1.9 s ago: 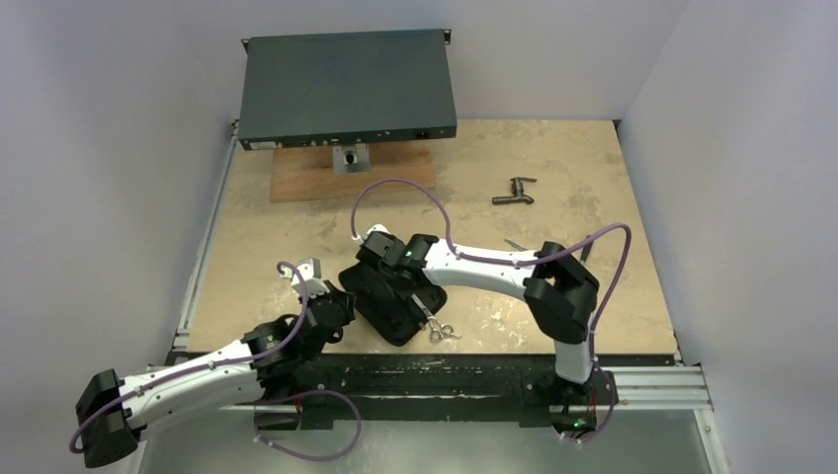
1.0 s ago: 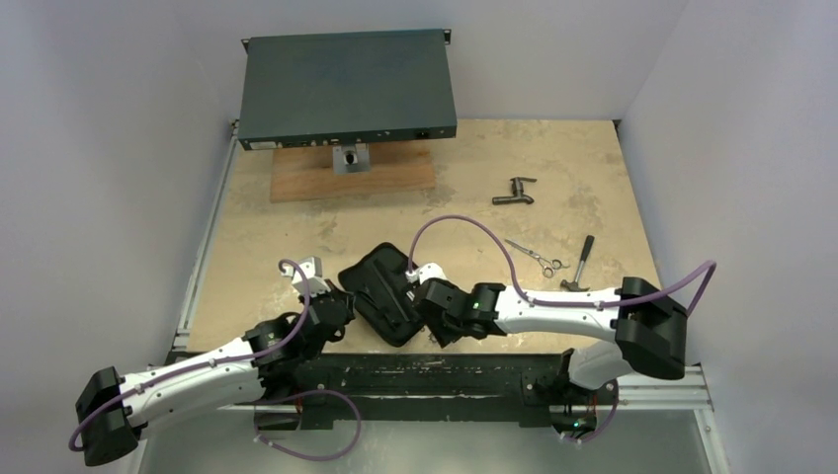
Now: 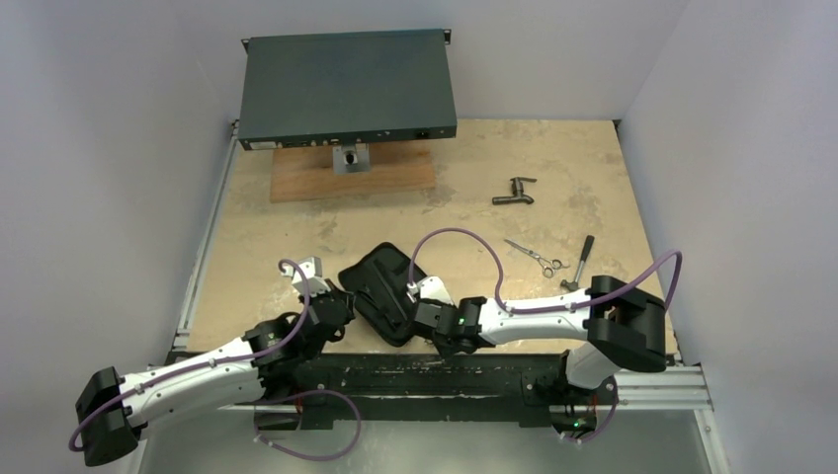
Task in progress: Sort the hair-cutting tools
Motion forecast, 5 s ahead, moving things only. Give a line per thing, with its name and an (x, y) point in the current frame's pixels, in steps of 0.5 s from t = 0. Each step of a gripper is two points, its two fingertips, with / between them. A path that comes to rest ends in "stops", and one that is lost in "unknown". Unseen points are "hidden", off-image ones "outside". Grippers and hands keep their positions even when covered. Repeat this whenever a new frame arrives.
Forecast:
robot's right gripper: (445, 341)/(455, 335) (444, 326)/(456, 319) (428, 308)/(440, 302) (433, 317)/(442, 311) (435, 327)/(444, 321) (436, 328)/(441, 324) (434, 325)/(439, 322) (434, 317)/(438, 314) (431, 314)/(435, 311) (428, 312)/(433, 309) (419, 301)/(423, 298)

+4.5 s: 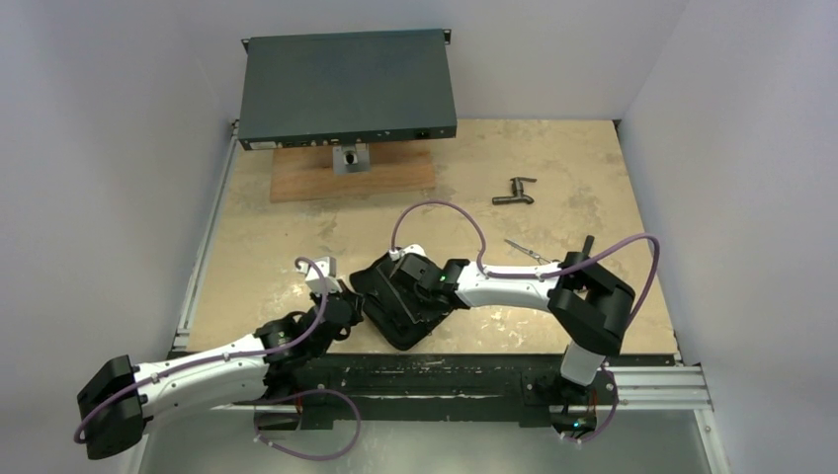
black zippered tool case: (402, 299) (402, 299) (404, 301) (411, 305) (414, 306) (415, 300) (416, 297) (415, 296) (415, 296) (415, 296) (419, 290)
robot's left gripper: (361, 296)/(363, 296) (361, 295)/(363, 295) (361, 296)/(363, 296) (367, 294)/(369, 295) (367, 292)/(370, 292) (377, 273)/(381, 273) (376, 257)/(395, 258) (354, 262)/(378, 259) (352, 309)/(374, 307) (364, 309)/(383, 309) (371, 287)/(390, 287)
robot's right gripper: (427, 310)/(431, 307) (419, 301)/(423, 298) (417, 296)/(433, 287) (440, 272)/(459, 267) (427, 260)/(445, 256) (446, 268)/(454, 267) (463, 246)/(482, 248) (509, 224)/(527, 231) (445, 256)/(463, 255) (452, 261)/(464, 260) (463, 274)/(470, 275)

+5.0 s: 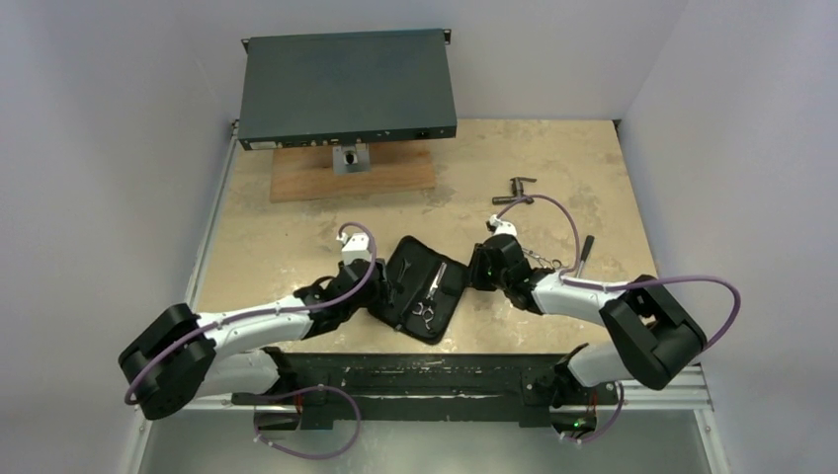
black zippered tool case: (419, 289) (420, 274) (422, 269) (424, 267) (426, 266) (426, 266) (426, 266) (425, 266) (424, 265) (416, 265) (404, 266)
silver thinning shears: (429, 296) (427, 286) (429, 282) (431, 279) (432, 278) (432, 278) (432, 278) (430, 278) (425, 278) (415, 278) (401, 278)
silver pointed scissors: (536, 258) (536, 258) (536, 258) (536, 258) (535, 259) (533, 260) (524, 271) (517, 278) hidden hidden hidden
robot's left gripper: (371, 285)/(390, 285) (374, 254)/(393, 253) (375, 231)/(399, 228) (347, 253)/(372, 247) (350, 290)/(371, 285) (362, 302)/(382, 299) (366, 302)/(386, 300) (379, 286)/(399, 283) (382, 274)/(402, 271) (367, 255)/(387, 251) (351, 239)/(380, 232)
robot's right gripper: (464, 275)/(470, 275) (465, 281)/(470, 282) (460, 265)/(478, 268) (530, 236)/(547, 247) (544, 237)/(559, 249) (527, 247)/(542, 256) (501, 260)/(513, 267) (492, 247)/(507, 254) (469, 256)/(480, 259) (444, 284)/(454, 285) (446, 275)/(465, 277)

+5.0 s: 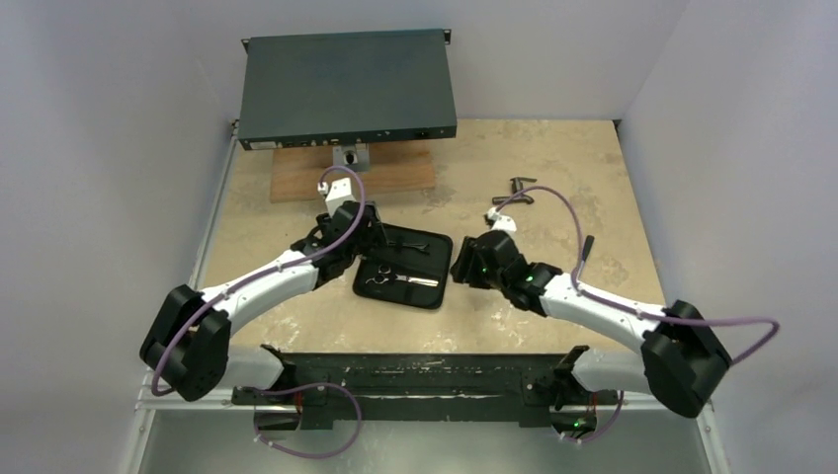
silver pointed scissors: hidden (517, 278) (517, 278) (499, 277) (475, 288) (475, 288) (475, 288) (475, 287) (476, 282) (476, 277) (477, 275)
robot's left gripper: (349, 238)/(379, 230) (334, 264)/(362, 254) (335, 285)/(360, 275) (338, 291)/(363, 280) (339, 293)/(364, 282) (338, 293)/(363, 282) (341, 291)/(365, 281) stops
robot's right gripper: (453, 269)/(471, 272) (524, 250)/(542, 260) (528, 263)/(542, 273) (499, 265)/(510, 274) (478, 271)/(492, 280) (464, 250)/(484, 246) (461, 283)/(487, 269) (462, 287)/(488, 271) (462, 292)/(484, 276) (460, 281)/(482, 272) (462, 281)/(486, 274)

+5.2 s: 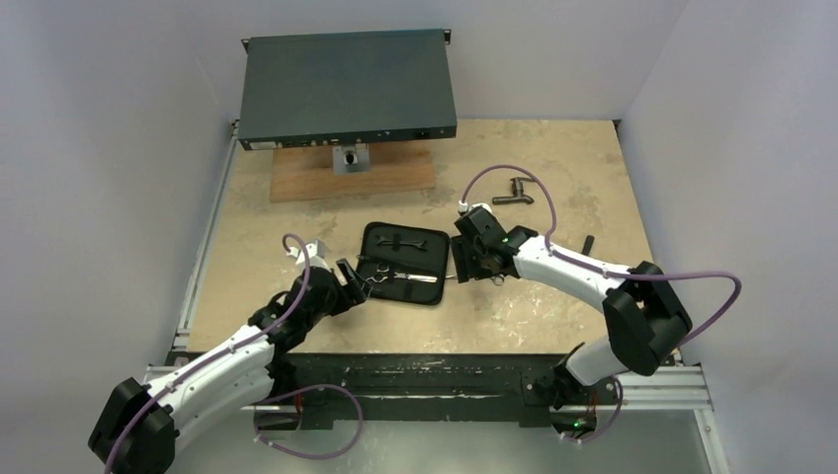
silver pointed scissors: (477, 275) (477, 275) (477, 278) (482, 299) (484, 301) (485, 302) (481, 304) (448, 294) hidden (444, 299) (444, 299)
robot's left gripper: (345, 294)/(370, 284) (344, 293)/(368, 284) (345, 298)/(369, 288) (347, 300)/(371, 291) (345, 300)/(370, 291) (342, 298)/(367, 288) (340, 298)/(364, 288) (335, 295)/(360, 285) (333, 298)/(358, 287) (332, 303)/(354, 288) (331, 304)/(353, 289)
robot's right gripper: (464, 275)/(488, 269) (478, 252)/(488, 252) (486, 265)/(494, 266) (481, 297)/(497, 299) (472, 288)/(491, 287) (469, 294)/(482, 292) (475, 295)/(478, 294) (438, 269)/(440, 267) (439, 270)/(440, 268) (439, 282)/(440, 280) (440, 296)/(440, 293)

